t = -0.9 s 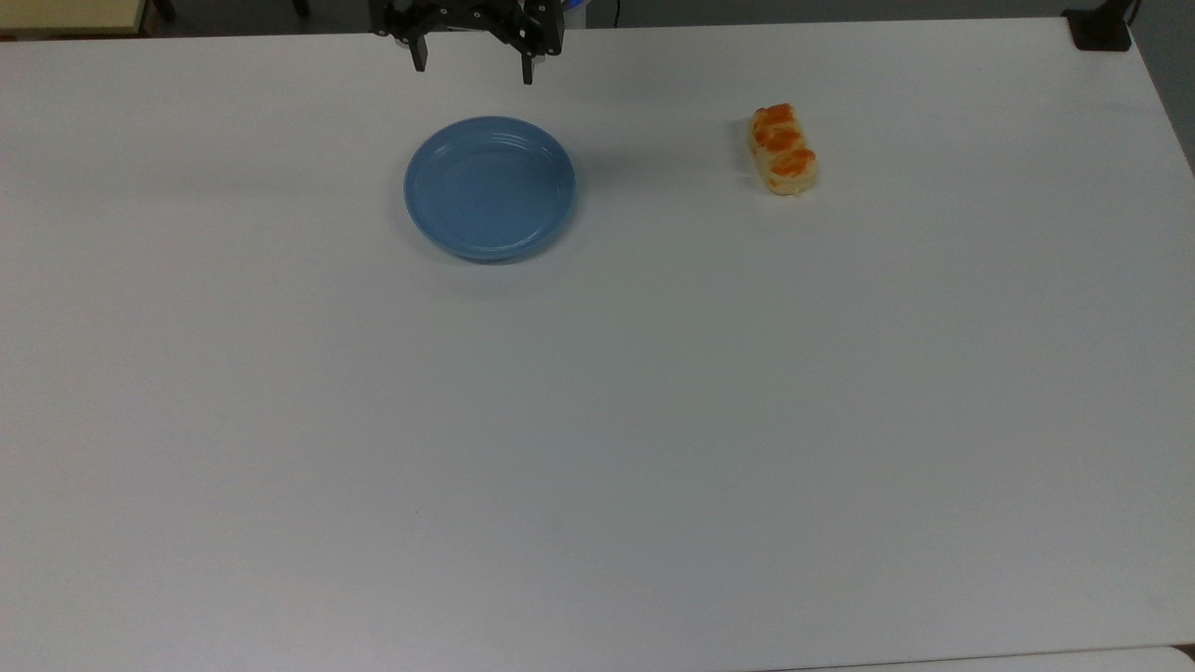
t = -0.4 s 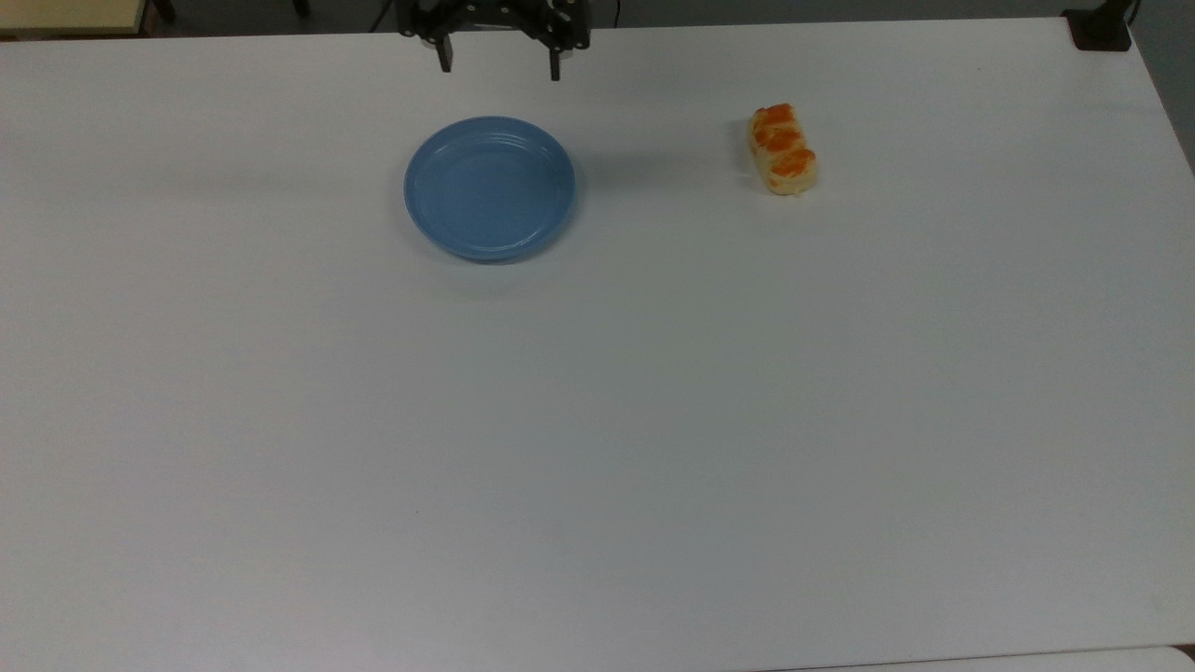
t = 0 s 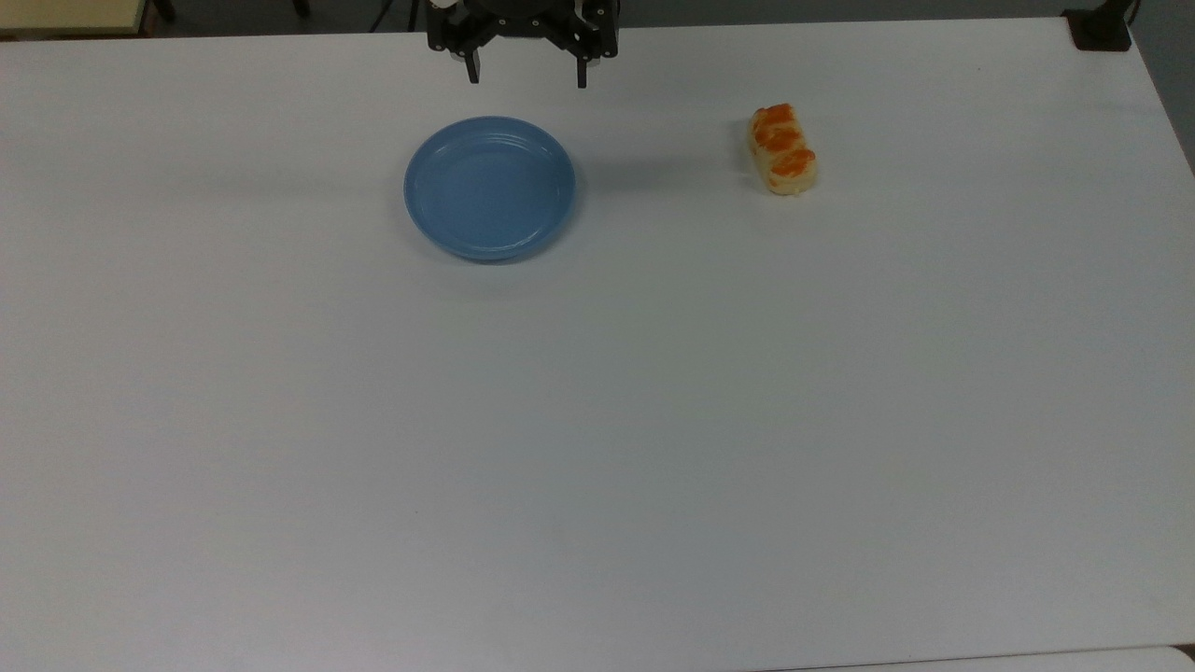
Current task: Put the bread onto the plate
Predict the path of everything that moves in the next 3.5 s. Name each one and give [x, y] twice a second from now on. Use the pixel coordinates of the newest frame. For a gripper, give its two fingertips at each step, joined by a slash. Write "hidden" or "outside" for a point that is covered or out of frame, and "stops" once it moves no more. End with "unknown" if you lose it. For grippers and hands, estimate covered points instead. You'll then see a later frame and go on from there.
golden bread loaf: [782, 149] [782, 149] [782, 149] [782, 149] [752, 131] [596, 145] [486, 185] [482, 198]
gripper: [481, 82]/[576, 87] [648, 86]/[736, 75] [764, 105]/[841, 93] [759, 151]/[822, 144] [756, 143]/[786, 141] [551, 151]/[588, 149] [472, 189]/[516, 185] [444, 185]/[523, 182]

